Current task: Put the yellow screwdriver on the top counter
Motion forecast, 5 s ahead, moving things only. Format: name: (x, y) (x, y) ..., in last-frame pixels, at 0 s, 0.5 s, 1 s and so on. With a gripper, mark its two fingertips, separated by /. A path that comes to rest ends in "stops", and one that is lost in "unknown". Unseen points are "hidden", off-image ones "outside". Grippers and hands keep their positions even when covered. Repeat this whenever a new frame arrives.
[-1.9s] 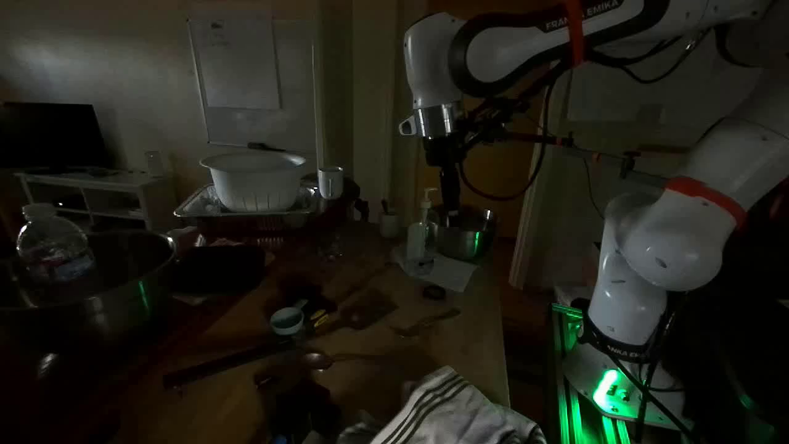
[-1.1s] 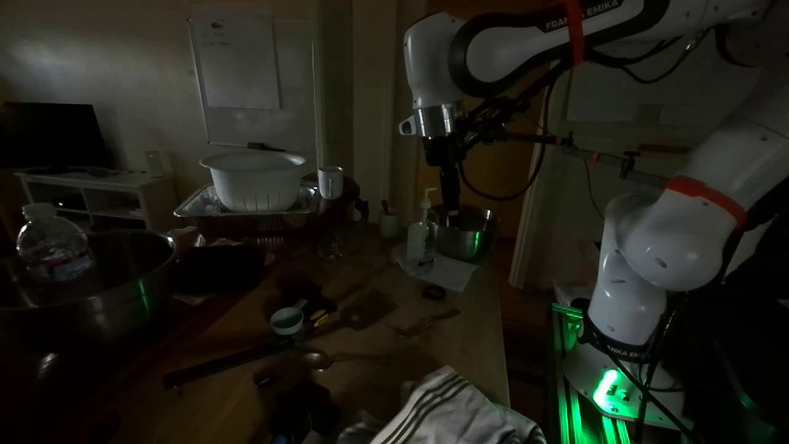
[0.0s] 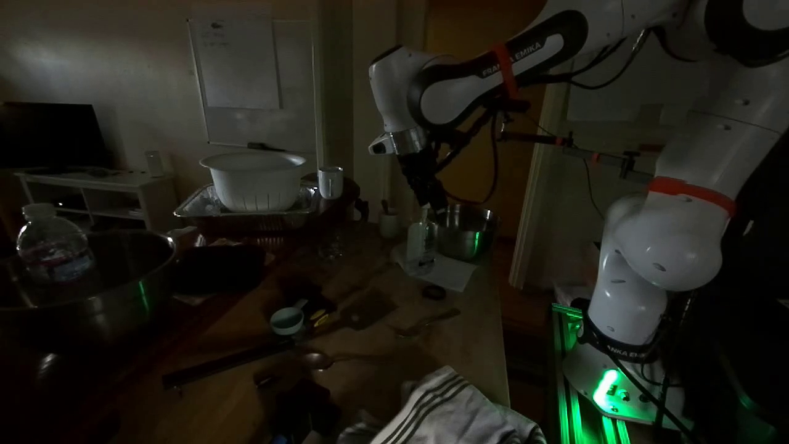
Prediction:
gripper: (424, 205)/(440, 219) (366, 206)/(386, 223) (323, 223)/(349, 238) (309, 234)/(336, 248) (300, 257)/(324, 279) (304, 266)/(327, 289) (315, 270)/(335, 291) (326, 279)/(348, 298) (317, 289)/(340, 308) (312, 306)/(333, 324) (308, 309)/(329, 327)

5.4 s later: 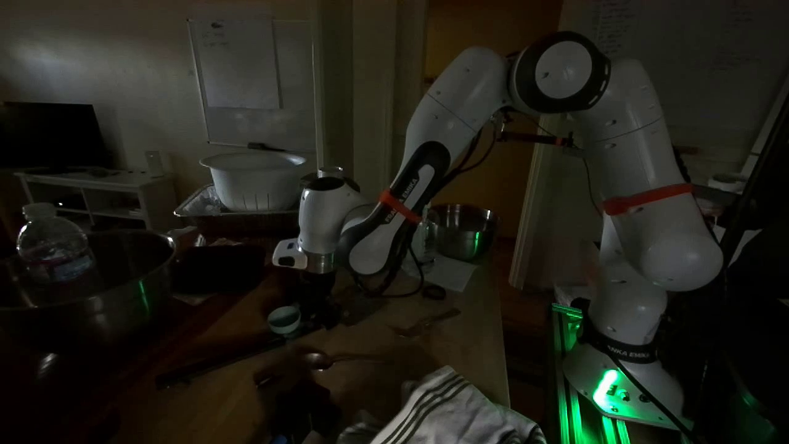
yellow and black screwdriver: hidden hidden hidden hidden (253, 354) (259, 374) (266, 386) (268, 388) stops
gripper: (308, 320)/(319, 330) (312, 319)/(320, 326) (303, 310)/(311, 318) (295, 308)/(305, 316) (283, 277)/(293, 286) (299, 289)/(310, 296) (294, 321)/(319, 345) (289, 334)/(319, 360) (276, 361)/(311, 385) (273, 363)/(295, 378) (270, 379)/(278, 383)

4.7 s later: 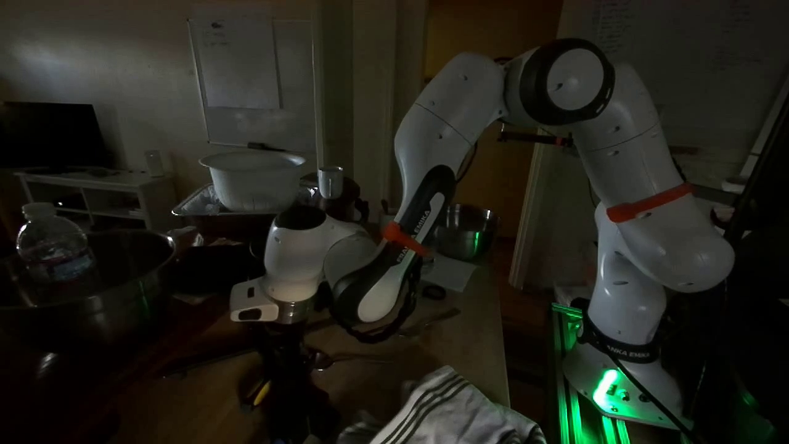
yellow and black screwdriver: (263, 391) (266, 396) (267, 363) (267, 328) (267, 292) (264, 255) (260, 224) (245, 231) (229, 237) (214, 241) (222, 240)
gripper: (270, 369)/(284, 378) (276, 382)/(277, 383) (286, 334)/(286, 334) (297, 323)/(297, 323) (289, 286)/(289, 286) (291, 246)/(291, 246) (285, 226)/(285, 226) (274, 226)/(274, 226) (230, 237)/(230, 237) (230, 240)/(227, 246) (227, 220)/(215, 246)

